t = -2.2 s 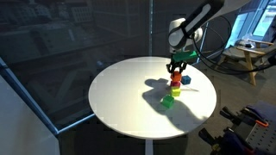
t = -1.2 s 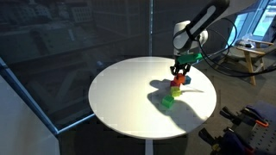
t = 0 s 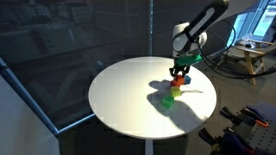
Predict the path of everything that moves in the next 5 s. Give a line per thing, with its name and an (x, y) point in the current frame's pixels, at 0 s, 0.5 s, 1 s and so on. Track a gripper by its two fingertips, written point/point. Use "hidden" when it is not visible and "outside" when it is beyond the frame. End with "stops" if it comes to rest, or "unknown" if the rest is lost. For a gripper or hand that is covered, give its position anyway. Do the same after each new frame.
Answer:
gripper: (183, 79)/(177, 81) (181, 79)/(175, 80) (181, 79)/(175, 81) (181, 80)/(175, 81) (181, 80)/(175, 81) (181, 80)/(175, 81) (182, 79)/(174, 81) (184, 78)/(172, 81) (184, 74)/(172, 76) (188, 69)/(176, 71) (190, 69)/(179, 70)

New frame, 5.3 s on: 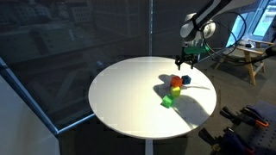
blue cube: (186, 80) (186, 80) (186, 80) (186, 80) (186, 80) (186, 80) (186, 80) (187, 80) (186, 79) (186, 74) (184, 71)
gripper: (191, 69)/(180, 70) (193, 70)/(181, 71) (191, 72)/(180, 72) (191, 74)/(180, 75) (192, 76)/(181, 76) (192, 76)/(181, 76) (192, 77)/(182, 78) (191, 79)/(183, 79) (190, 78)/(184, 79) (190, 73)/(184, 74) (188, 69)/(182, 70)

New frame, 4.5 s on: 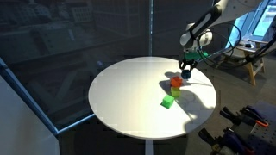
blue cube: (186, 74) (184, 71) (184, 69) (185, 68) (184, 68) (181, 72) (180, 76) (179, 77) (179, 77) (177, 78) (174, 81)
gripper: (190, 73)/(183, 73) (188, 69)/(182, 70) (188, 68)/(181, 69) (189, 66)/(183, 67) (188, 66)/(182, 68) (185, 69)/(179, 72) (183, 73)/(178, 76) (183, 74)/(177, 77) (183, 74)/(178, 77) (181, 75)/(176, 78) (177, 77)/(173, 81)

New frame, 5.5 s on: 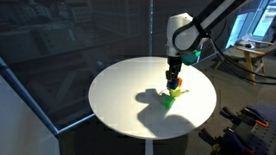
blue cube: (172, 84) (171, 85) (166, 89) (164, 93) (162, 96) (162, 99) (163, 101) (164, 102) (164, 102) (165, 100) (165, 99)
gripper: (176, 79)/(171, 83) (173, 81)/(169, 86) (169, 84)/(165, 88) (166, 87)/(162, 92) (165, 91)/(161, 96) (165, 94)/(161, 100) (165, 96)/(161, 102) (166, 97)/(163, 102) (167, 97)/(164, 103) (168, 95)/(164, 100) (168, 94)/(164, 99)

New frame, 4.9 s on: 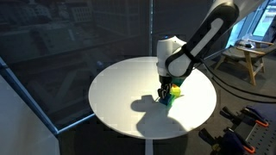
blue cube: (165, 99) (166, 98) (167, 98) (166, 98) (164, 97) (165, 94) (169, 90) (172, 88) stops
gripper: (168, 94)/(164, 99) (169, 93)/(165, 98) (170, 93)/(165, 97) (169, 93)/(165, 98) (167, 93)/(163, 98) (168, 89)/(164, 94) (171, 85)/(167, 90) (174, 84)/(170, 88) (178, 82)/(173, 86) stops

